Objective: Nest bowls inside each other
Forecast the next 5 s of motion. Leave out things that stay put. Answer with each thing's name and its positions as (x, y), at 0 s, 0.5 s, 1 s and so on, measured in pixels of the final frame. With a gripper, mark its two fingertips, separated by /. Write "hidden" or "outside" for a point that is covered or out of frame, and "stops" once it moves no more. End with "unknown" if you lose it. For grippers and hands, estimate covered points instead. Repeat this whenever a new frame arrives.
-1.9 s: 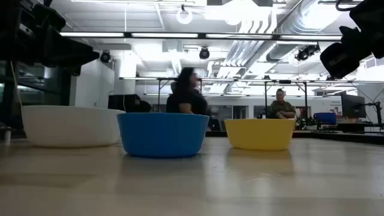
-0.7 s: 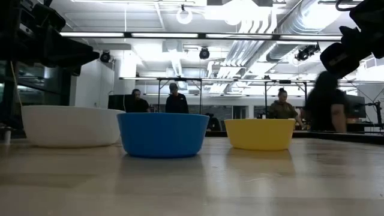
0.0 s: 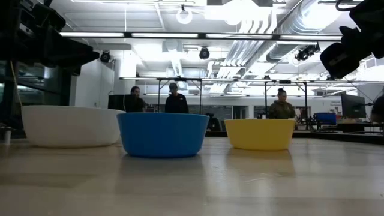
robot's left gripper: (95, 57)/(89, 52) (95, 56)/(89, 51) (96, 46)/(90, 41) (123, 50)/(121, 47) (158, 63)/(157, 60) (162, 82)/(162, 80) (164, 95)/(163, 94) (162, 102)/(160, 100) (156, 117)/(153, 116) (153, 122)/(150, 122) (151, 123)/(150, 122)

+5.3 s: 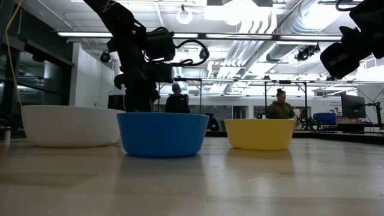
pink bowl: hidden hidden hidden (120, 83) (82, 85) (70, 107) hidden hidden hidden hidden hidden
robot's left gripper: (151, 122)/(151, 122) (155, 109)/(155, 109) (152, 87)/(152, 87) (121, 65)/(121, 65) (83, 74)/(83, 74) (70, 93)/(70, 93) (83, 113)/(83, 113) (83, 117)/(81, 117) (81, 109)/(80, 109) (82, 97)/(81, 96) (111, 74)/(109, 72)

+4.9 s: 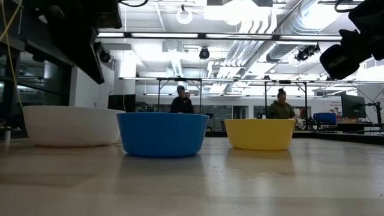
robot's left gripper: (102, 80)/(100, 78) (129, 73)/(128, 71) (142, 75)/(139, 73) (141, 81)/(137, 77) (134, 96)/(122, 90) (147, 104)/(135, 101) (158, 110)/(148, 107) (146, 116)/(135, 113) (144, 122)/(132, 121) (148, 123)/(138, 122) (146, 123)/(140, 122)

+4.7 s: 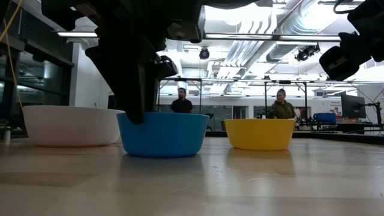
blue bowl: (163, 135) (163, 135) (162, 134) (161, 134) (158, 111) (143, 91) (115, 95) (90, 101) (81, 110) hidden hidden
robot's left gripper: (147, 123)/(139, 122) (146, 123)/(140, 122) (144, 123)/(142, 122) (146, 122)/(146, 122) (158, 94)/(158, 94) (144, 64)/(144, 64) (119, 68)/(119, 68) (87, 90)/(87, 90) (79, 101)/(79, 101) (78, 101)/(77, 101) (84, 83)/(83, 83)

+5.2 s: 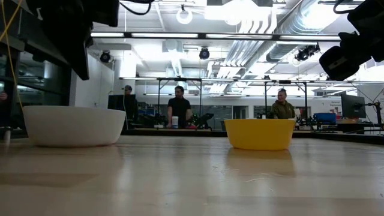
robot's left gripper: (86, 77)/(86, 77) (92, 67)/(92, 66) (103, 58)/(102, 57) (98, 24)/(97, 22) (103, 8)/(101, 6) (103, 8)/(101, 6) (103, 8)/(102, 5) (103, 8)/(102, 6) (107, 2)/outside (106, 3)/outside (104, 6)/(103, 3)
robot's right gripper: (355, 26)/(342, 35) (355, 26)/(342, 35) (355, 26)/(342, 35) (355, 26)/(342, 35) (355, 26)/(342, 35) (355, 26)/(342, 35) (341, 17)/(330, 26) (296, 26)/(294, 31) (284, 73)/(282, 73) (277, 91)/(275, 91) (277, 108)/(272, 107)

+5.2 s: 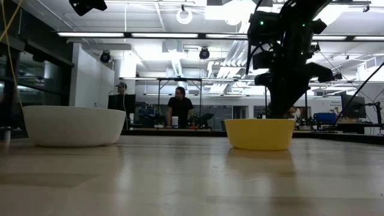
purple bowl: hidden hidden hidden hidden hidden hidden hidden (229, 94) (201, 90) (187, 68) (178, 55)
robot's left gripper: (104, 6)/(103, 3) (104, 6)/(103, 3) (102, 9)/(101, 6) (98, 6)/(97, 4) (99, 6)/(97, 4) (99, 6)/(97, 4) (98, 8)/(96, 5) (87, 9)/(85, 7) (82, 13)/(80, 10) stops
robot's right gripper: (279, 115)/(274, 115) (275, 117)/(271, 117) (275, 125)/(272, 125) (273, 133)/(270, 132) (275, 129)/(271, 129) (274, 129)/(273, 129) (271, 121)/(271, 121) (236, 80)/(236, 80) (209, 80)/(209, 80) (195, 49)/(195, 49) (204, 33)/(203, 33)

